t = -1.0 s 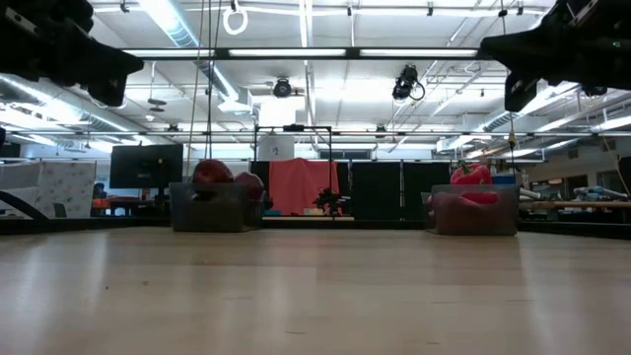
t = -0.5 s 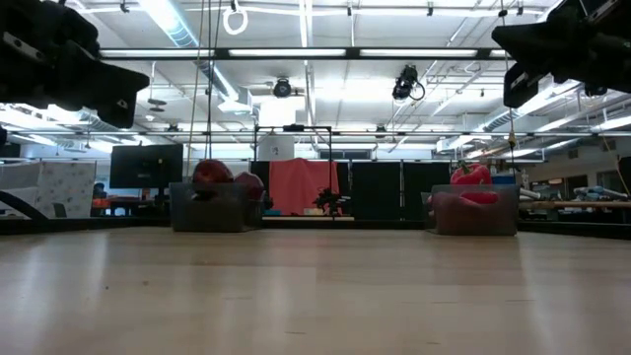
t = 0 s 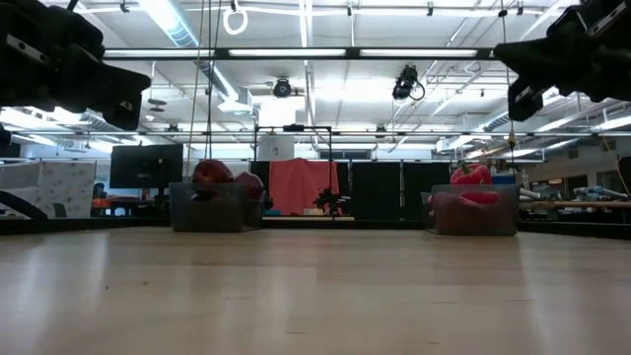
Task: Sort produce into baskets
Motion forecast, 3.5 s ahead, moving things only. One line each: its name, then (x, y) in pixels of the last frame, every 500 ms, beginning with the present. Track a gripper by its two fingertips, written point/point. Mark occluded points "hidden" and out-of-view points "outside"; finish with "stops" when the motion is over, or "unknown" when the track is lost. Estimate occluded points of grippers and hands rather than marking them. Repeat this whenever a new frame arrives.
robot's right gripper: (493, 51)/(493, 52) (505, 57)/(505, 57) (504, 66)/(503, 68) stops

